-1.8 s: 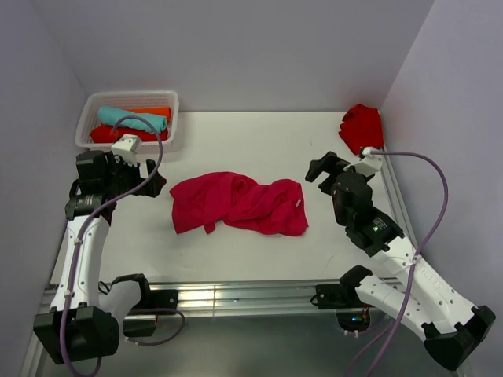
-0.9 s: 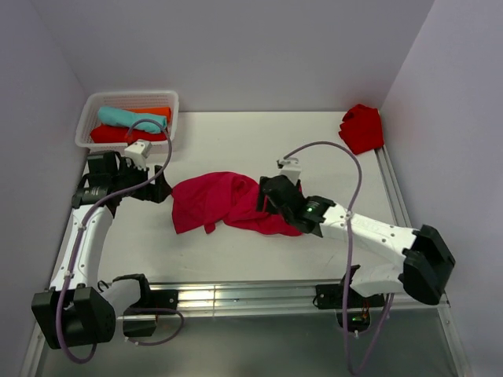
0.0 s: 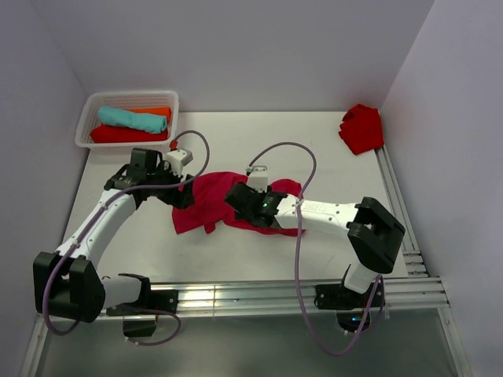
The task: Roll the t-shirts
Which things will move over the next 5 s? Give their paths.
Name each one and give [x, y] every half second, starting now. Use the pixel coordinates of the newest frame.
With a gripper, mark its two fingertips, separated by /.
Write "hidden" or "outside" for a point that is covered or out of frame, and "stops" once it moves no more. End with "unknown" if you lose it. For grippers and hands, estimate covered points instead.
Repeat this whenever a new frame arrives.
crimson t-shirt: [237, 203] [237, 203] [237, 203] [239, 204] [245, 200] [247, 182] [248, 160] [255, 173] [261, 186] stops
robot's left gripper: [179, 193]/[194, 202] [201, 203]/[214, 215] [210, 206]/[223, 220] [206, 210]/[208, 212] [195, 177]/[195, 177] [172, 148]/[172, 148] [156, 118]/[156, 118] [130, 108]/[130, 108] [118, 115]/[118, 115] [165, 130]/[165, 130] [191, 135]/[191, 135]
robot's right gripper: [242, 209]/[260, 209] [259, 211]/[264, 212] [275, 204]/[275, 204] [284, 195]/[284, 195] [316, 177]/[316, 177] [335, 148]/[335, 148] [352, 130]/[352, 130] [391, 136]/[391, 136] [403, 141]/[403, 141] [347, 126]/[347, 126] [324, 132]/[324, 132]

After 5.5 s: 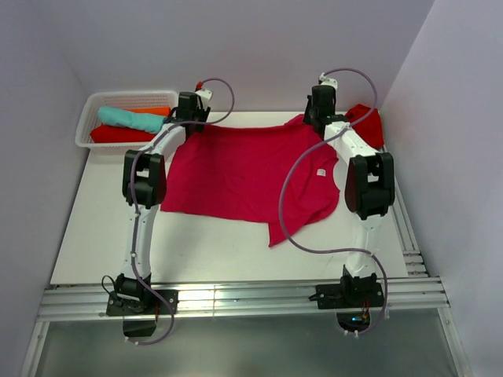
robot's left gripper: [190, 120]/[200, 124] [184, 118]/[201, 126] [183, 99]/[203, 107] [175, 146]/[193, 156] [166, 192]/[183, 203] [159, 194]/[176, 202] [158, 200]/[174, 207] [163, 205]/[170, 208] [163, 206]/[164, 206] stops
robot's right gripper: [310, 117]/[310, 117] [308, 111]/[318, 114] [315, 122]/[329, 129] [327, 175]/[338, 182] [327, 205]/[335, 211] [324, 215]/[330, 219] [319, 216]/[325, 220] [320, 221]/[321, 221] [328, 212]/[330, 213] [320, 216]/[326, 221] [320, 219]/[322, 221]

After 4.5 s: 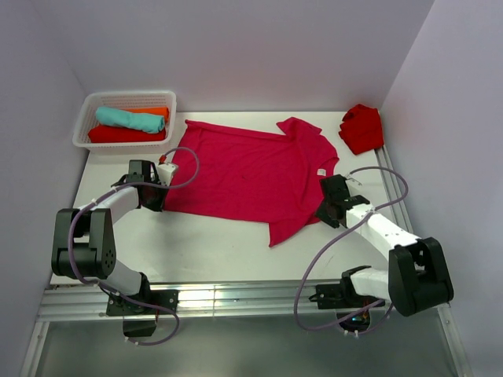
robot's right gripper: [320, 216]/[326, 221] [320, 219]/[322, 221] [330, 211]/[330, 211] [345, 212]/[345, 212] [340, 207]/[344, 209] [322, 227]/[327, 229] [316, 229]/[323, 232] [315, 229]/[320, 232] [321, 228]/[321, 228] [328, 222]/[328, 222] [329, 215]/[329, 215]

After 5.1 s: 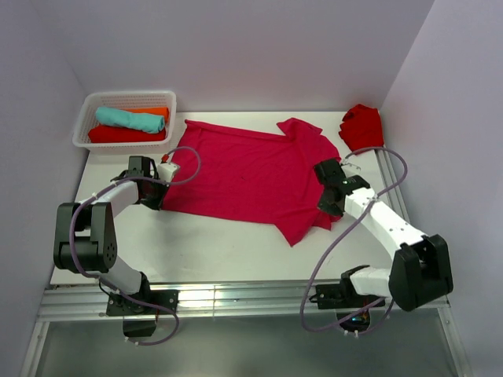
robot's left gripper: [161, 205]/[161, 205] [161, 204]/[161, 204] [161, 204]/[161, 204] [161, 204]/[162, 204] [161, 204]/[162, 204] [160, 205]/[160, 205] [156, 206]/[156, 206] [152, 211]/[152, 211] [160, 188]/[160, 188] [166, 176]/[166, 176] [169, 170]/[169, 170]
robot's right gripper: [329, 211]/[329, 211] [323, 194]/[329, 196] [327, 206]/[335, 210] [309, 223]/[318, 228] [308, 225]/[310, 226] [313, 220]/[313, 220] [318, 229]/[318, 229] [318, 225]/[318, 225] [317, 201]/[317, 201] [313, 184]/[313, 184] [315, 184]/[315, 184]

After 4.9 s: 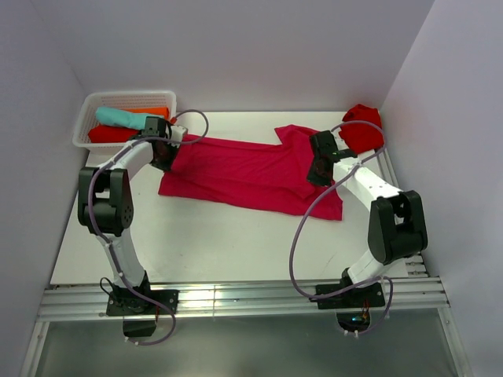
robot's left gripper: [169, 170]/[169, 170] [163, 166]/[175, 171] [158, 158]/[171, 163] [161, 182]/[172, 188] [161, 188]/[171, 193] stops
robot's right gripper: [315, 184]/[315, 184] [315, 180]/[322, 183] [321, 186]/[328, 189] [316, 197]/[326, 202] [318, 195]/[323, 197] [319, 187]/[326, 190] [318, 194]/[327, 199] [318, 196]/[322, 198] [324, 191]/[325, 191] [332, 183]/[332, 183] [336, 177]/[338, 179]

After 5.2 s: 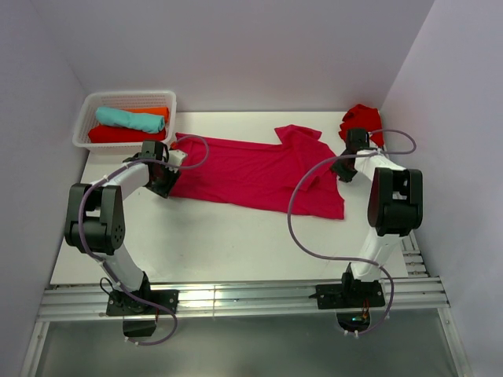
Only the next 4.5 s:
robot's left gripper: [159, 190]/[168, 195] [159, 190]/[168, 195] [159, 190]/[168, 195] [159, 190]/[168, 195] [159, 190]/[168, 195] [158, 189]/[171, 197] [154, 181]/[169, 187] [157, 195]/[170, 194] [161, 194]/[169, 192] [163, 194]/[167, 193]
robot's right gripper: [334, 173]/[340, 178] [322, 188]/[322, 188] [313, 187]/[313, 188] [307, 171]/[309, 172] [304, 167]/[310, 171] [310, 160]/[320, 166] [322, 194]/[333, 202] [323, 211]/[334, 222] [325, 213]/[337, 227] [333, 211]/[342, 225]

